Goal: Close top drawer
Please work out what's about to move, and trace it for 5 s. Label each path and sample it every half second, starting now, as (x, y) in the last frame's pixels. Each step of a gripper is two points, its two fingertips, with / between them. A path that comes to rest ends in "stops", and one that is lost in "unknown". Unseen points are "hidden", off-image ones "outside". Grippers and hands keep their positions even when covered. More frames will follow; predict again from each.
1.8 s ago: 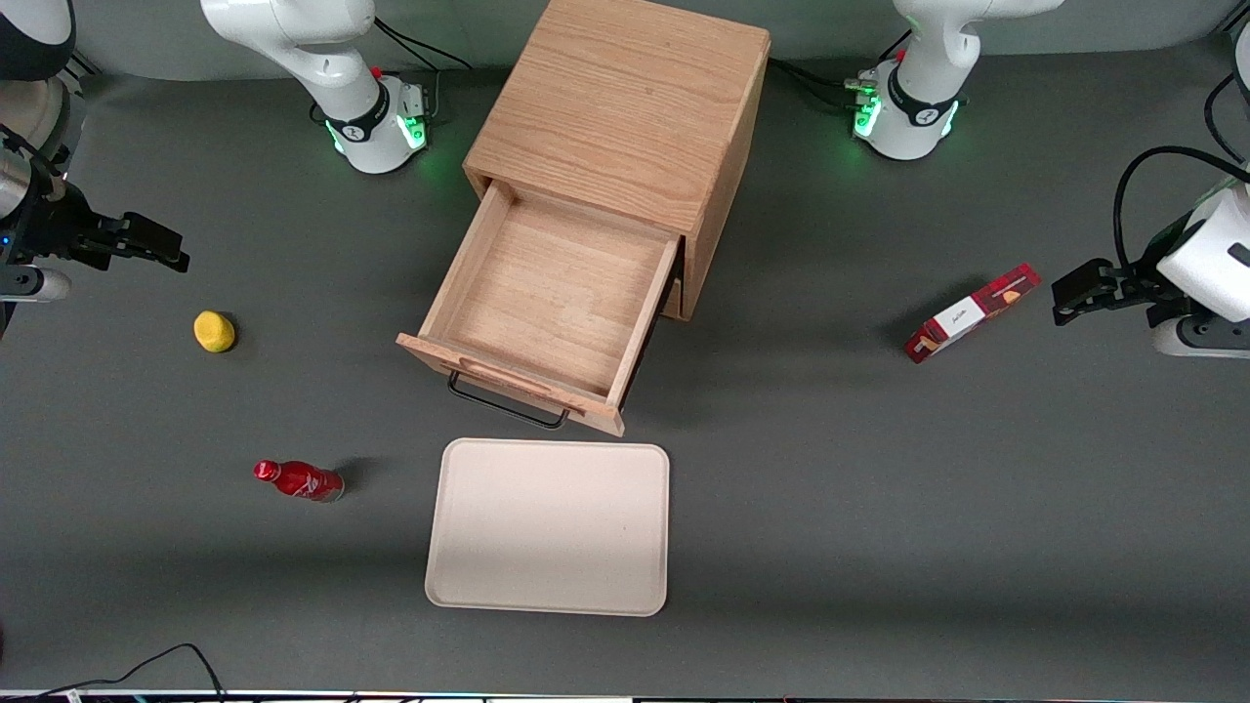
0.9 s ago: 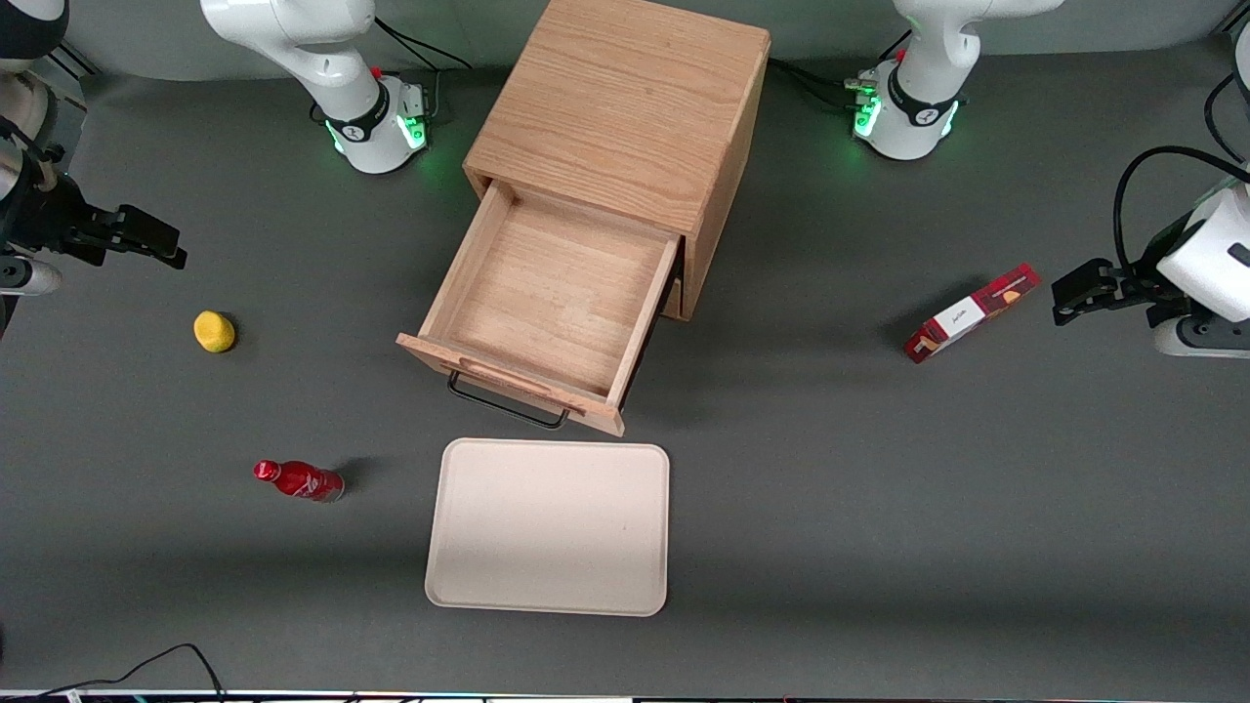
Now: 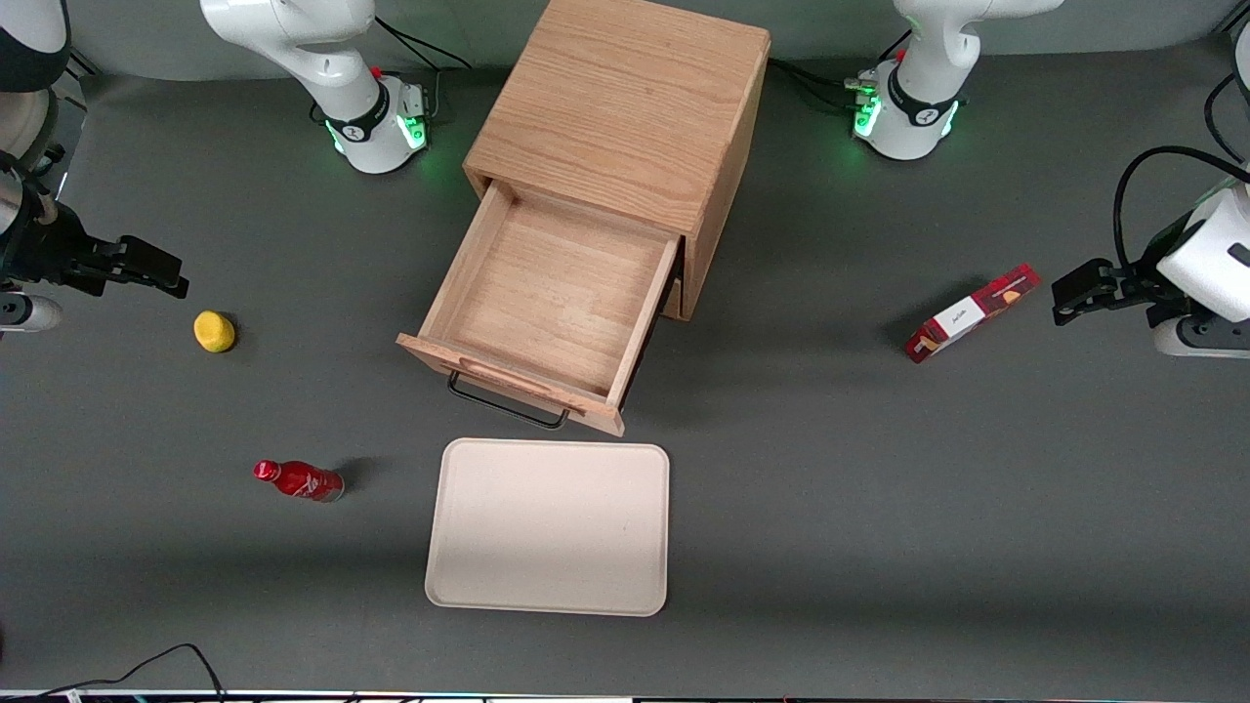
gripper: (108, 289)/(184, 291) (114, 284)/(190, 285) (156, 288)/(237, 277) (277, 359)/(354, 324) (379, 408)/(433, 350) (416, 420)/(453, 354) (428, 433)/(458, 369) (441, 445)/(468, 384) (454, 449)/(482, 390) (461, 451)/(491, 396) (466, 453)/(496, 399)

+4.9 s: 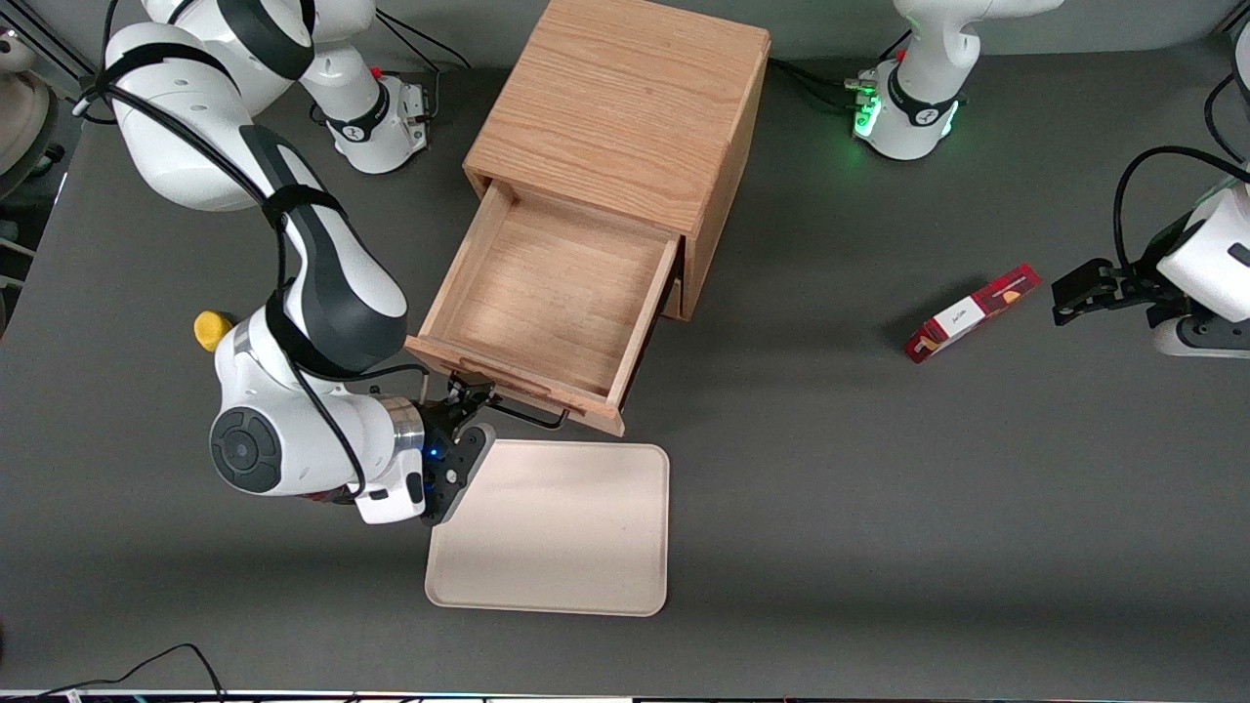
wooden top drawer: (551, 301) (551, 301) (552, 298) (556, 290) (566, 269) (576, 248) (586, 227) (597, 203) (607, 182) (612, 169) (613, 166)
gripper: (465, 454)/(496, 399) (475, 449)/(505, 396) (478, 448)/(507, 396) (485, 441)/(513, 389) (502, 420)/(529, 367) (511, 392)/(539, 340) (523, 365)/(551, 312) (545, 336)/(575, 285) (556, 314)/(587, 263) (556, 296)/(587, 246) (559, 288)/(590, 239)

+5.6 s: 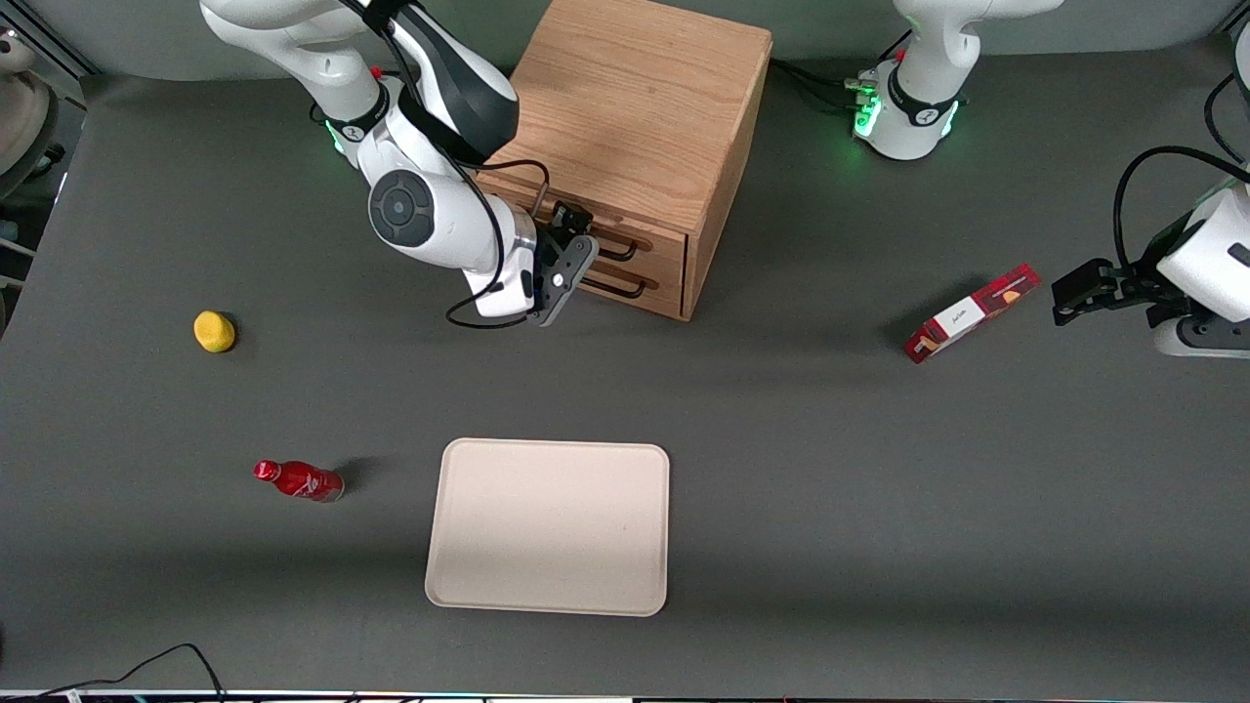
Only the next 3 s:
gripper: (557, 287)/(589, 237) (548, 269)/(580, 215) (515, 253)/(552, 197) (410, 227)/(468, 182) (330, 227)/(397, 195) (210, 241)/(279, 229) (149, 252)/(213, 258)

